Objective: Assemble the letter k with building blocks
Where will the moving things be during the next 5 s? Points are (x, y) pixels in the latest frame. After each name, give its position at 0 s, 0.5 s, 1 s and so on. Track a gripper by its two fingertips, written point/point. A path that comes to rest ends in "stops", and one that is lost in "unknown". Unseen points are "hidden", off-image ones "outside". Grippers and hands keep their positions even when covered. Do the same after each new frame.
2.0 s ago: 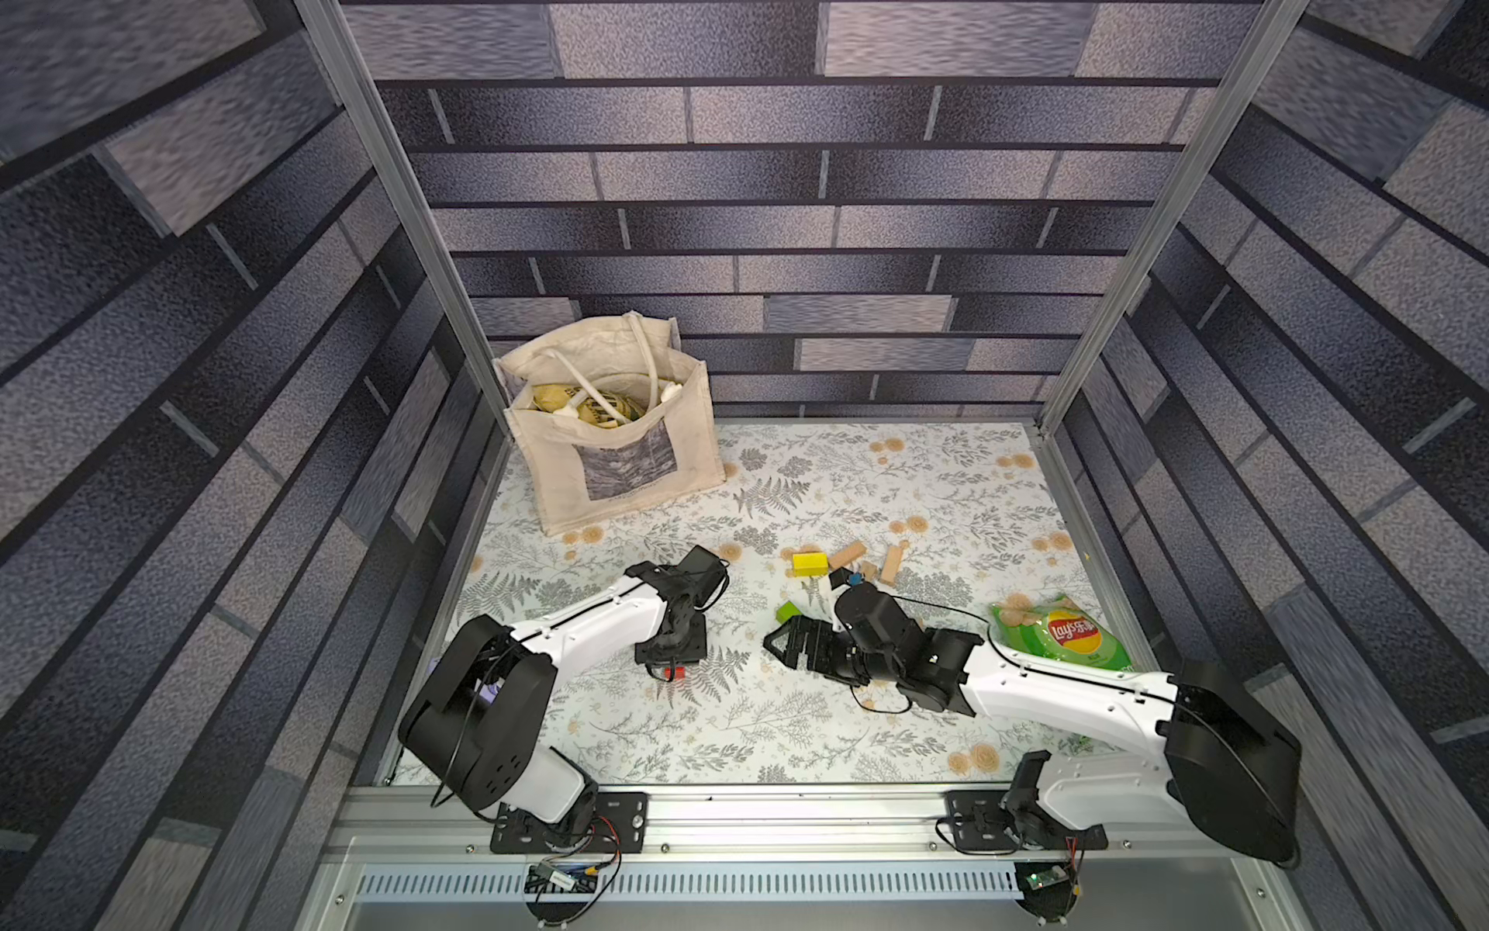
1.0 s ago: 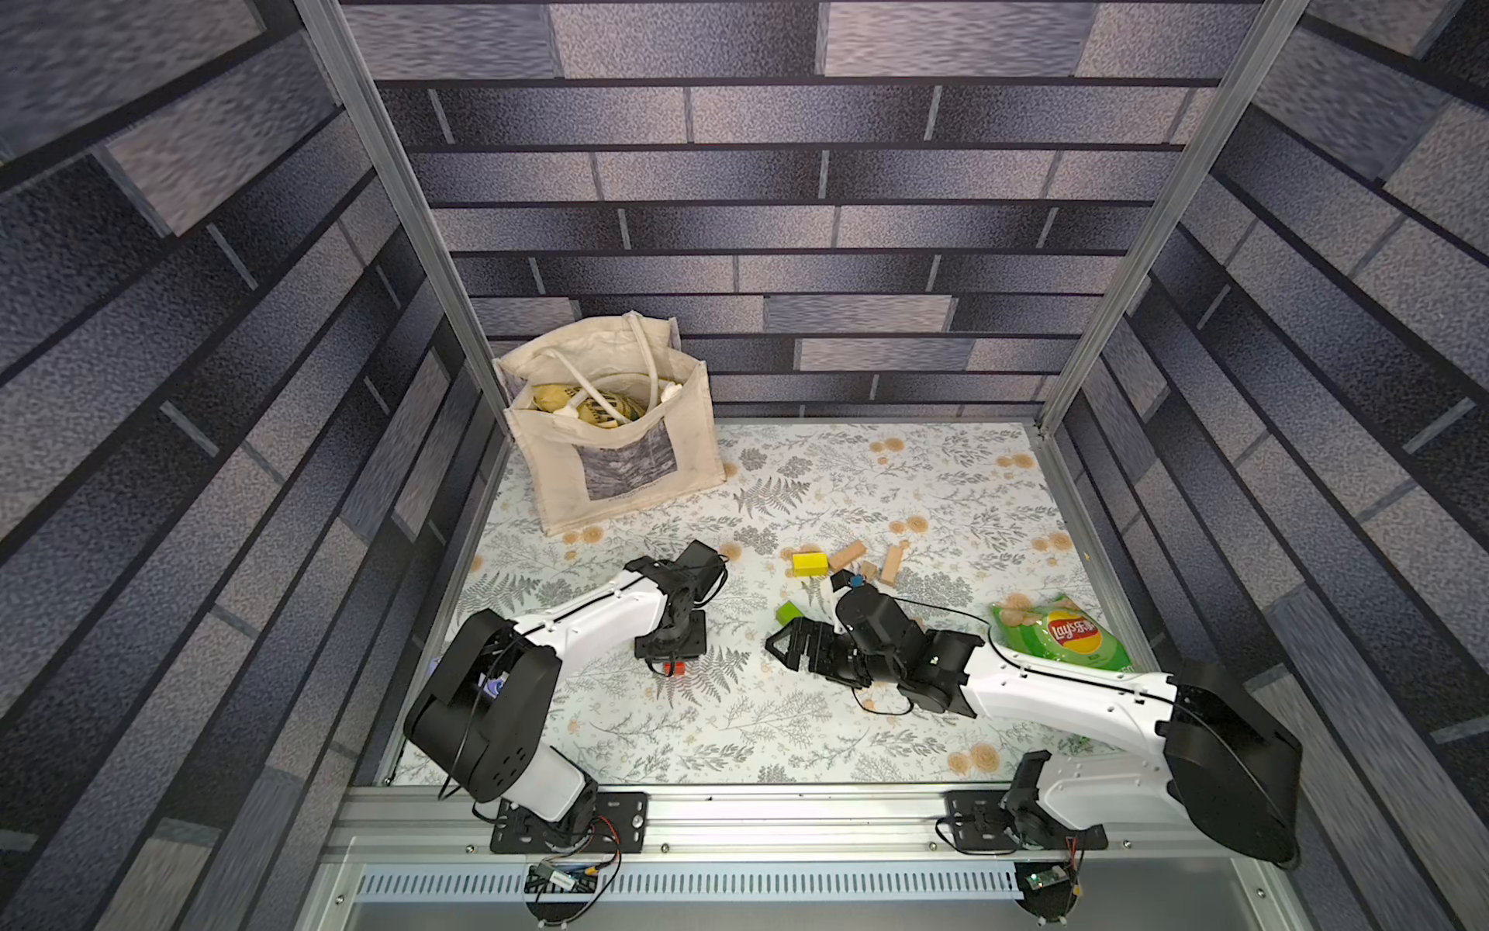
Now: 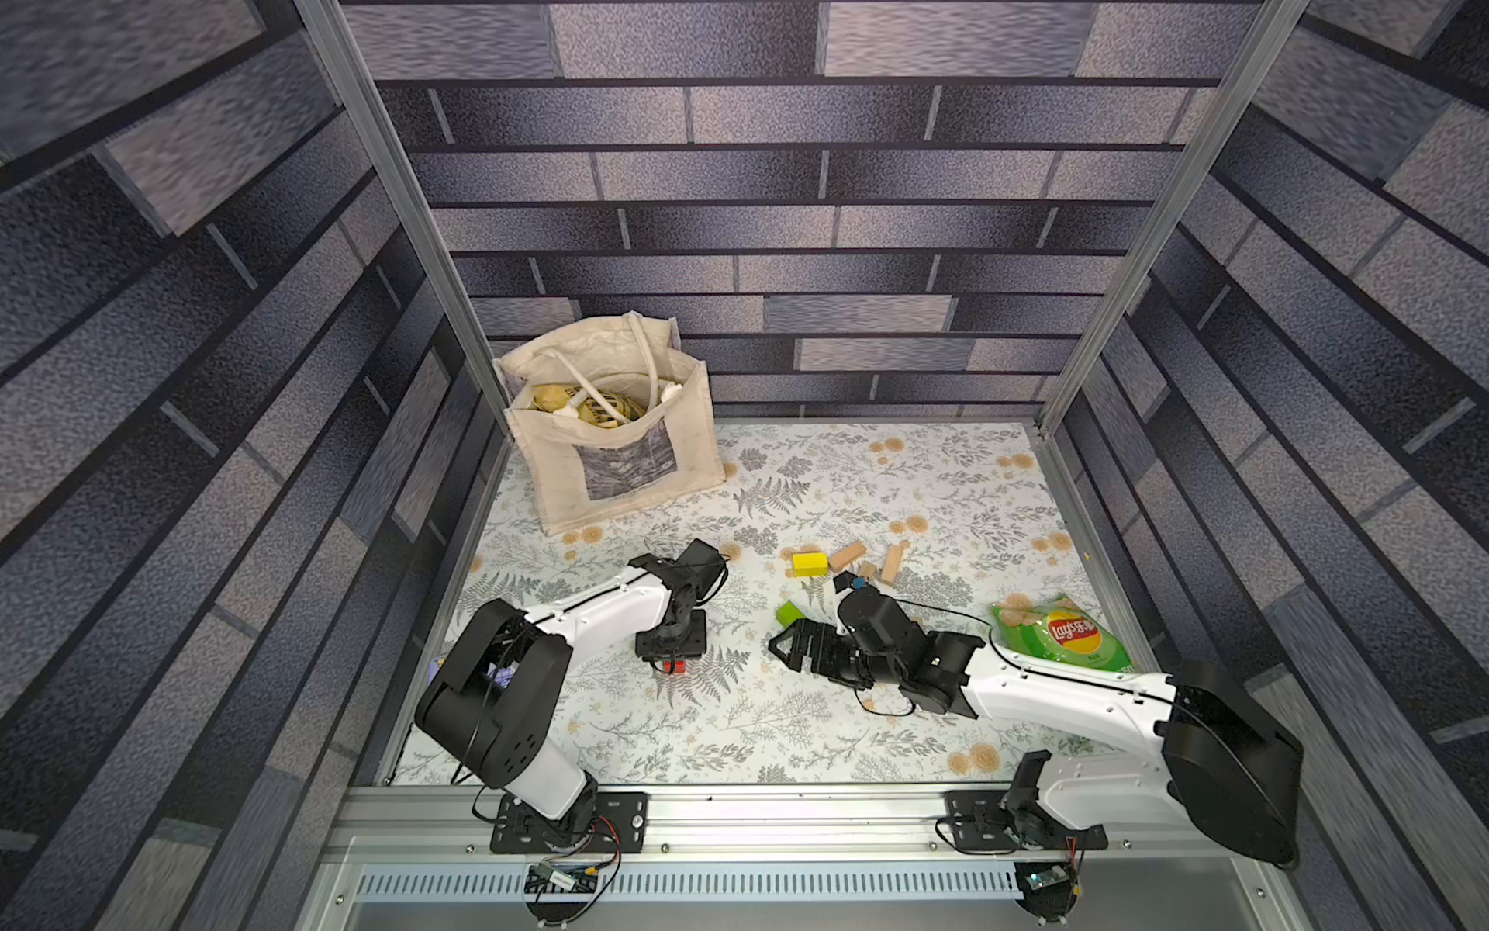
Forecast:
yellow block: (807, 563) (807, 563) (807, 563) (807, 563) (807, 563) (807, 563) (807, 563) (807, 563) (807, 563) (805, 563) (777, 565)
robot's left gripper: (661, 654)/(687, 653) (657, 650)/(694, 648) (658, 635)/(700, 633) (715, 582)/(755, 590) (760, 535)/(795, 551) (782, 523)/(812, 542) (803, 544)/(831, 567) (804, 546)/(830, 571) (801, 549)/(824, 572) (801, 551)/(815, 565) (775, 554)/(788, 565)
robot's right gripper: (771, 644)/(814, 660) (771, 644)/(815, 660) (776, 639)/(819, 655) (819, 604)/(858, 627) (853, 597)/(892, 624) (864, 591)/(900, 619) stops

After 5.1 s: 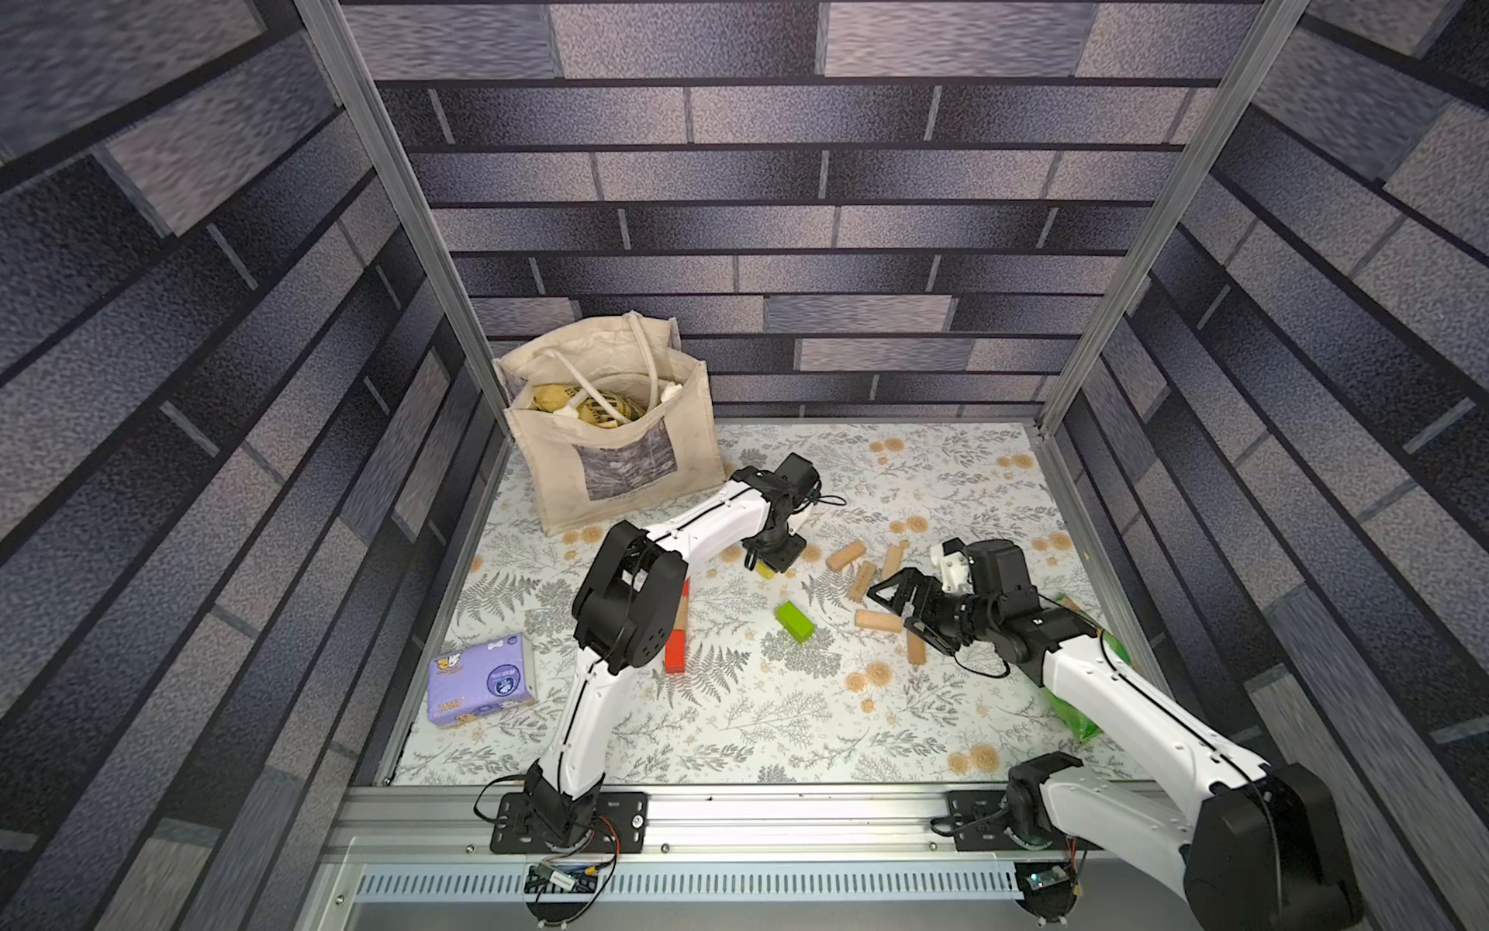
yellow block: (770, 566) (754, 573) (733, 598) hidden hidden hidden hidden hidden hidden hidden hidden
robot's left gripper: (768, 553)/(782, 564) (748, 563)/(763, 573) (727, 585)/(742, 595) (722, 594)/(736, 606) (721, 595)/(732, 609) (710, 590)/(722, 604) stops
robot's right gripper: (870, 592)/(905, 622) (859, 596)/(895, 623) (813, 604)/(852, 626) stops

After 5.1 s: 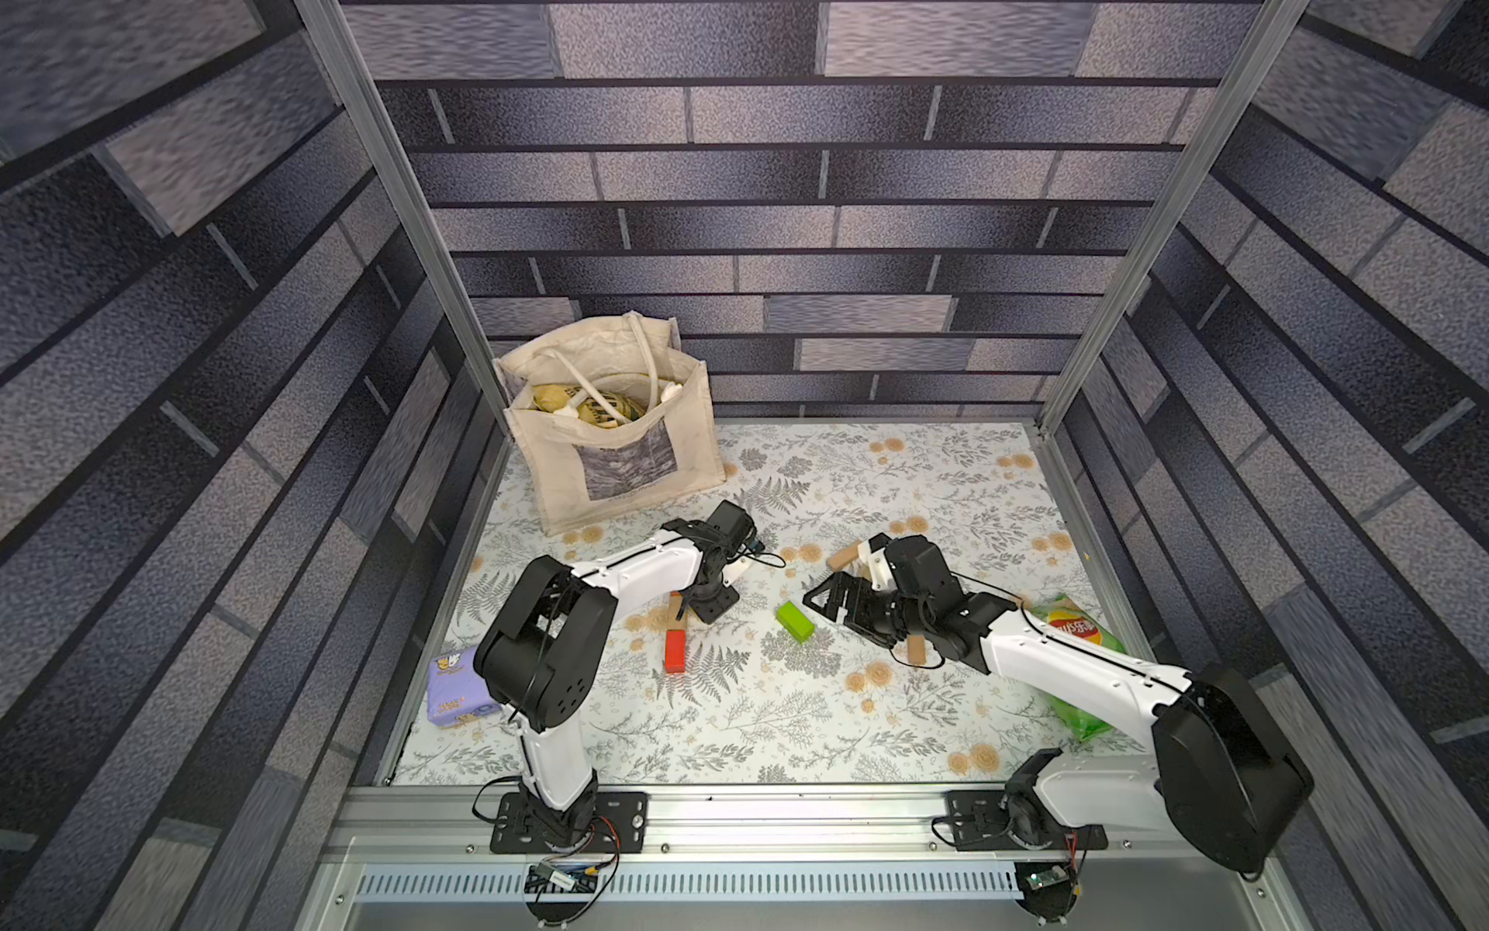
robot's left gripper: (699, 593)/(712, 609) (697, 590)/(711, 608) (702, 586)/(718, 605) (704, 568)/(720, 583) (727, 577)/(734, 582) (720, 581)/(729, 586) (716, 582)/(725, 587) (715, 579)/(728, 587) (640, 571)/(646, 571) (652, 606)/(654, 606) (661, 602)/(664, 602)

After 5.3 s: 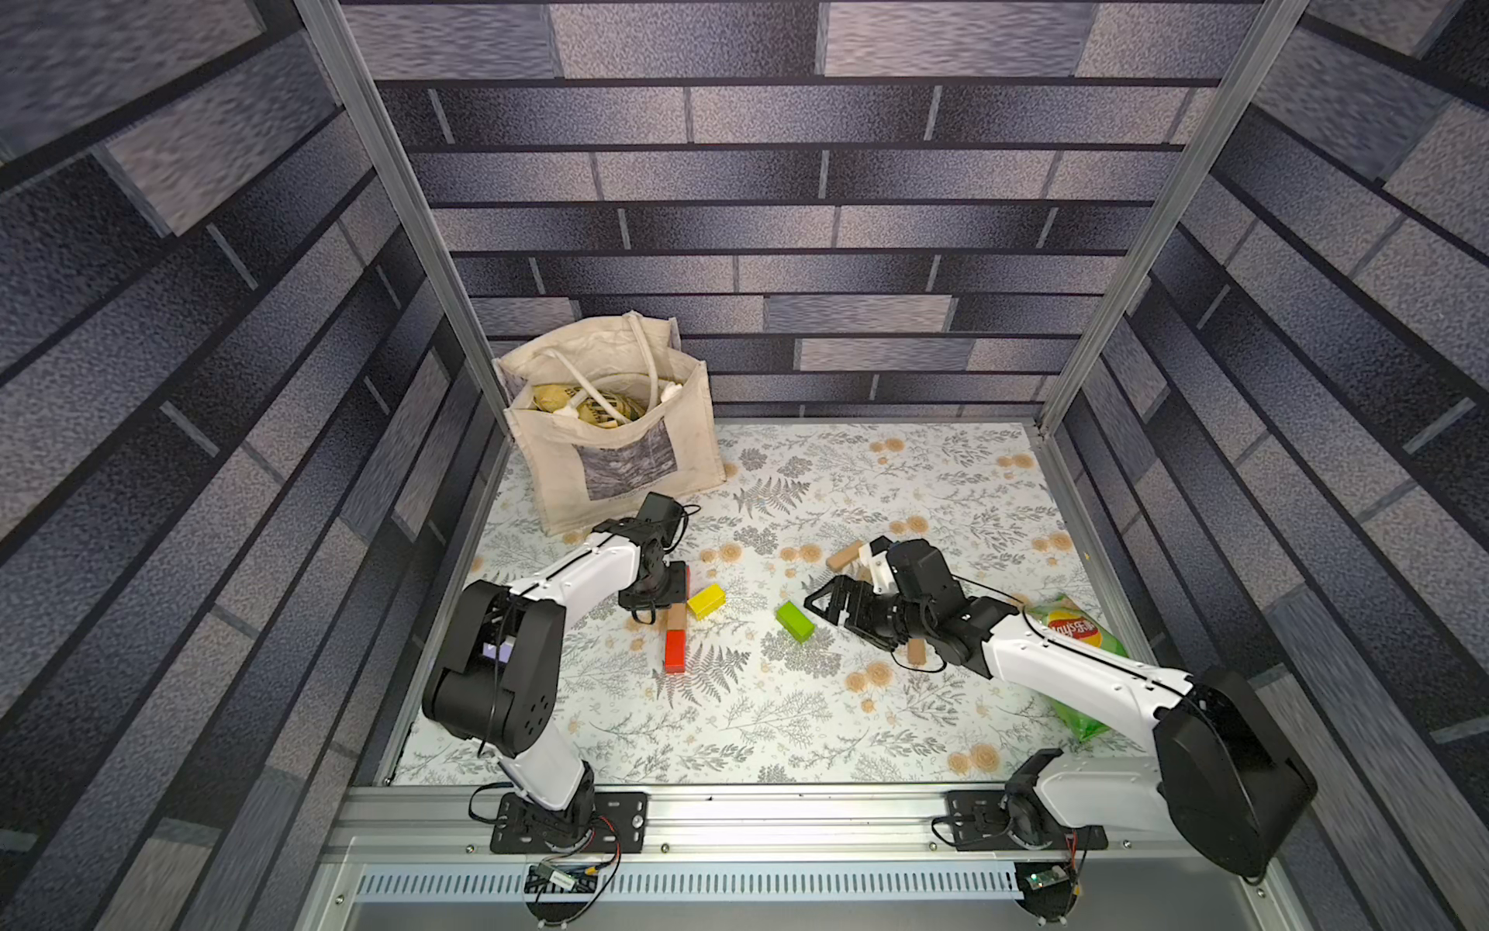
green block: (793, 619) (793, 619) (793, 619) (793, 619) (793, 619) (793, 619) (793, 619) hidden hidden (738, 621) (727, 626)
robot's left gripper: (663, 601)/(666, 601) (666, 603)/(669, 603) (647, 601)/(665, 601) (641, 594)/(694, 583) (654, 620)/(701, 600) (651, 618)/(694, 596) (650, 617)/(693, 596) (649, 617)/(692, 595) (633, 617)/(678, 593) (627, 624)/(670, 595) (621, 624)/(664, 594)
robot's right gripper: (804, 604)/(843, 625) (804, 604)/(843, 625) (811, 614)/(854, 629) (802, 628)/(844, 620) (787, 622)/(819, 608) (790, 627)/(816, 614) (791, 629)/(813, 618) (791, 636)/(806, 628) (784, 640)/(798, 631) (739, 637)/(752, 625) (724, 644)/(736, 632)

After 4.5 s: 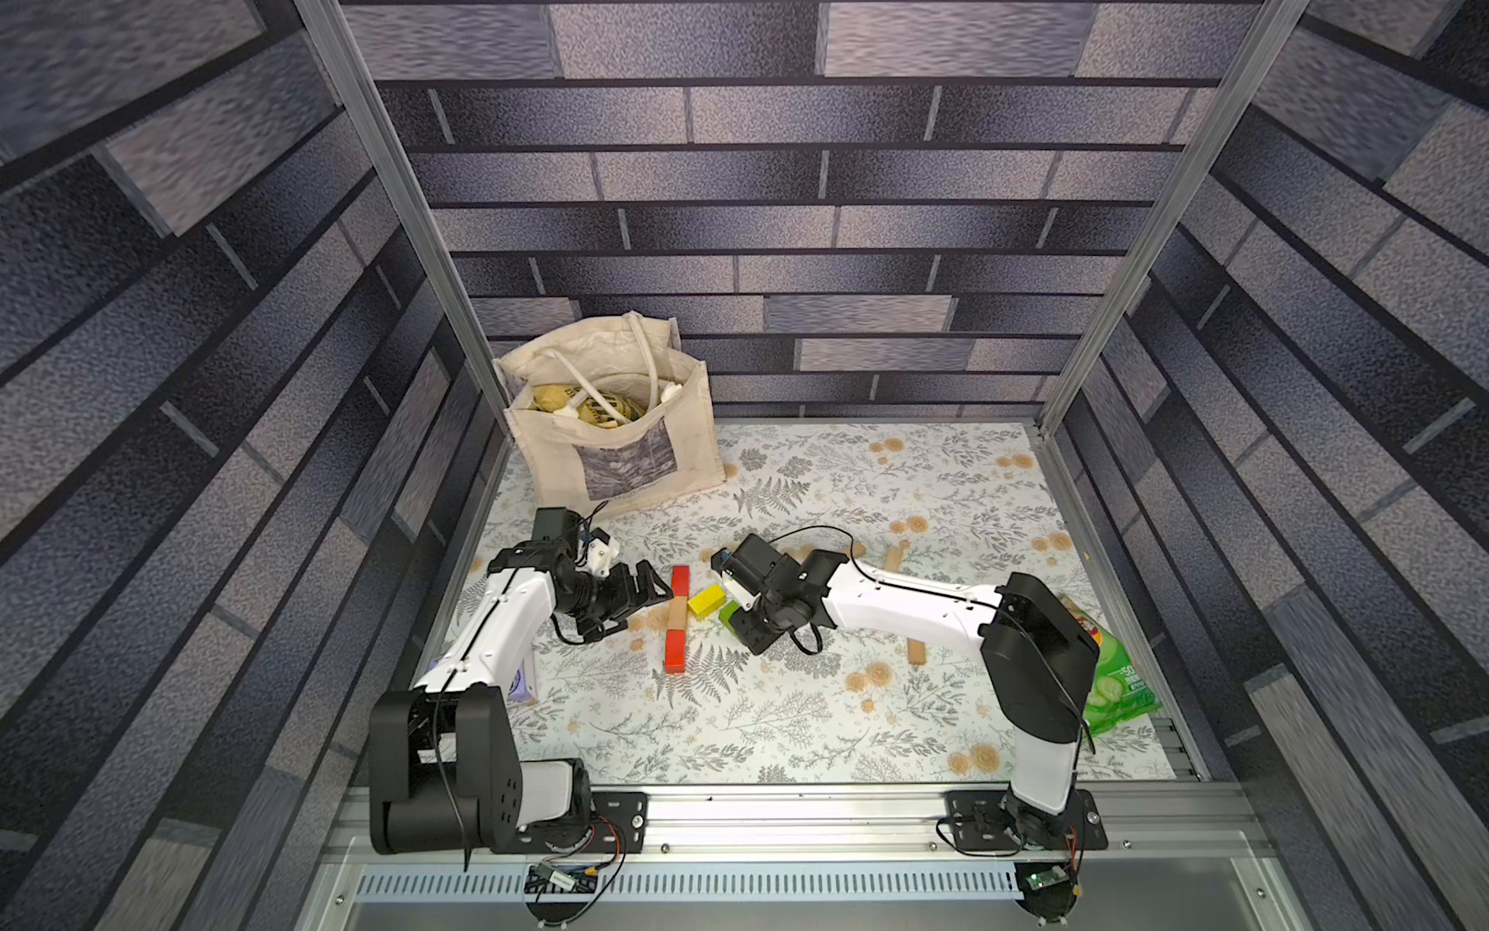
green block: (738, 621) (727, 626) (720, 632) (718, 640) (717, 642) (717, 642) (717, 642) (712, 640) stops
robot's right gripper: (739, 637)/(752, 625) (724, 644)/(736, 632) (726, 645)/(739, 632) (723, 658)/(736, 645) (721, 657)/(734, 644) (722, 661)/(744, 638) (726, 659)/(742, 643) (722, 657)/(734, 645) stops

